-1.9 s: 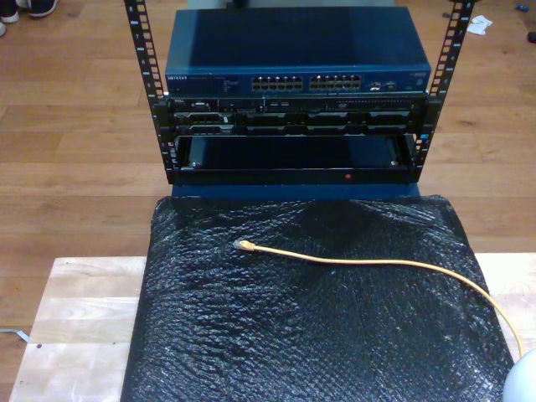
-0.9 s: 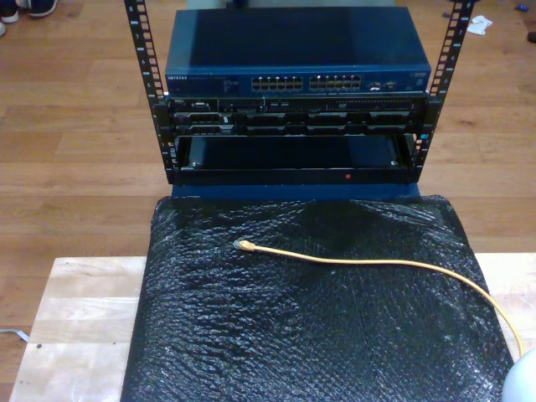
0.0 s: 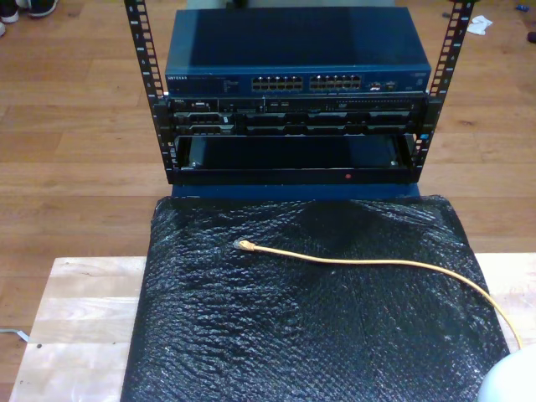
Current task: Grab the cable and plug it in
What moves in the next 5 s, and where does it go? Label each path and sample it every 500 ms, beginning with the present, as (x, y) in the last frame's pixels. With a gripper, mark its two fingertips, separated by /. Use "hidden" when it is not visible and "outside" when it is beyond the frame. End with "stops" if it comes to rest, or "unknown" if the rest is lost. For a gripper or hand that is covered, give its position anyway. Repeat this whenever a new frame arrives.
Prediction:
robot's left gripper: outside outside outside outside outside (24, 336)/outside (38, 288)/(13, 346) (47, 287)/(25, 344) (57, 286)/(37, 342) (81, 271)/(66, 324) (95, 263)/(84, 315)
robot's right gripper: outside outside outside outside outside outside outside outside outside outside (511, 185)/(513, 135)

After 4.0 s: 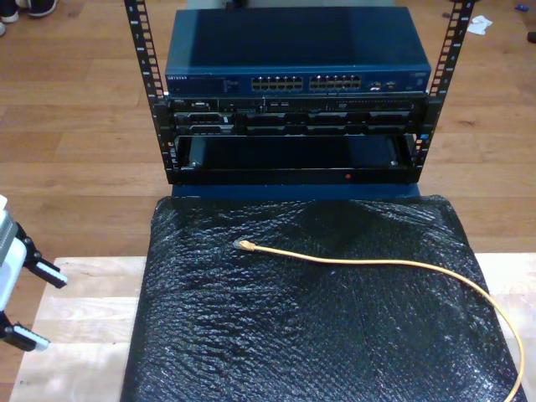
robot's left gripper: (57, 286)/(37, 342) (81, 271)/(66, 324) (95, 263)/(84, 315) (95, 271)/(87, 322) (88, 264)/(81, 314) (83, 266)/(77, 316) (75, 271)/(69, 321) stops
robot's right gripper: outside outside (511, 185)/(513, 135) (442, 180)/(444, 132) (373, 202)/(374, 158) (329, 215)/(332, 171) (288, 236)/(295, 194) (270, 234)/(284, 196) (259, 241)/(278, 206) (259, 260)/(277, 225) (261, 257)/(274, 228)

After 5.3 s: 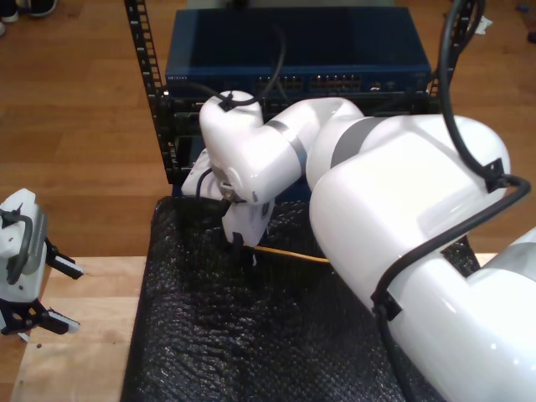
yellow ethernet cable: (402, 263) (402, 263) (402, 263) (402, 263) (403, 262) (404, 260) (410, 258) (418, 256) (426, 256) (435, 258) (431, 265)
robot's left gripper: (76, 276)/(70, 324) (76, 276)/(70, 324) (76, 276)/(70, 324) (76, 276)/(70, 324) (76, 276)/(70, 324) (77, 276)/(71, 325) (80, 282)/(74, 330) (94, 281)/(85, 330) (163, 245)/(154, 291) (231, 211)/(223, 258) (275, 185)/(267, 235)
robot's right gripper: (259, 257)/(270, 229) (257, 256)/(266, 233) (258, 252)/(263, 236) (256, 250)/(261, 237) (258, 248)/(260, 240) (260, 241)/(262, 235) (270, 234)/(270, 228) (310, 209)/(311, 203) (357, 208)/(357, 202) (377, 203)/(377, 197) (375, 201)/(375, 194)

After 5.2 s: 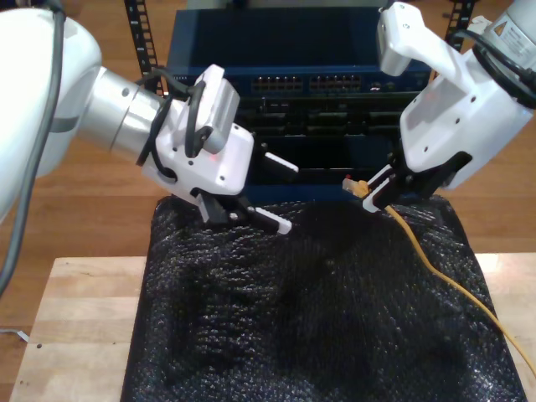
yellow ethernet cable: (431, 267) (434, 280) (433, 280) (430, 273) (429, 269) (423, 275) (423, 275) (423, 276) (426, 273) (427, 269) (421, 267)
robot's left gripper: (288, 177)/(280, 226) (310, 163)/(305, 210) (327, 173)/(319, 217) (329, 174)/(320, 220) (329, 174)/(320, 219) (328, 180)/(322, 213) (324, 180)/(321, 206) (323, 186)/(321, 199) (322, 194)/(321, 201) (322, 192)/(321, 198) (289, 172)/(289, 177)
robot's right gripper: (375, 203)/(375, 196) (377, 223)/(376, 215) (374, 221)/(373, 214) (369, 207)/(369, 199) (365, 202)/(365, 195) (349, 209)/(349, 202) (349, 209)/(349, 202) (349, 209)/(349, 203) (349, 209)/(349, 202) (358, 209)/(356, 159) (361, 166)/(358, 110)

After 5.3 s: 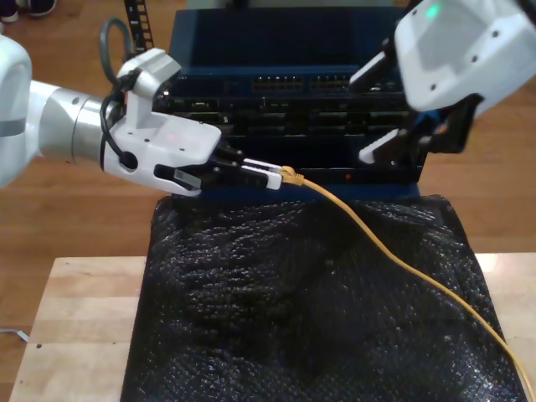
yellow ethernet cable: (412, 269) (412, 258) (410, 251) (404, 241) (398, 238) (395, 238) (393, 239) (389, 240) (388, 241) (394, 240) (400, 237)
robot's left gripper: (273, 179)/(272, 183) (267, 168)/(265, 171) (268, 161)/(265, 164) (259, 146)/(254, 148) (250, 137)/(244, 138) (247, 140)/(240, 141) (246, 142)/(240, 143) stops
robot's right gripper: (371, 154)/(362, 86) (391, 154)/(375, 67) (337, 164)/(321, 71) (315, 167)/(296, 71) (289, 180)/(269, 90) (290, 158)/(277, 79) (286, 159)/(274, 93) (281, 154)/(272, 99) (272, 150)/(266, 113) (268, 146)/(264, 121) (264, 144)/(263, 131)

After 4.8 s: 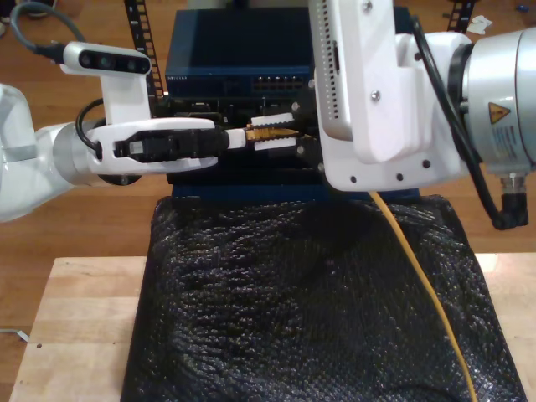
yellow ethernet cable: (400, 237) (399, 237) (399, 231) (415, 208) (435, 192) (456, 193) (469, 205) (483, 217) (491, 226) (491, 229) (491, 237)
robot's left gripper: (245, 144)/(238, 144) (246, 147)/(222, 144) (248, 134)/(189, 131) (243, 114)/(196, 115) (232, 125)/(209, 133) (183, 143)/(177, 166) (116, 173)/(111, 210) (25, 248)/outside outside outside outside
robot's right gripper: (265, 143)/(263, 130) (265, 145)/(263, 134) (266, 137)/(264, 126) (288, 99)/(288, 88) (332, 79)/(334, 68) (375, 67)/(377, 58) (404, 86)/(407, 77) (418, 104)/(420, 96) (416, 111)/(418, 104) (416, 115)/(418, 107) (414, 135)/(416, 128)

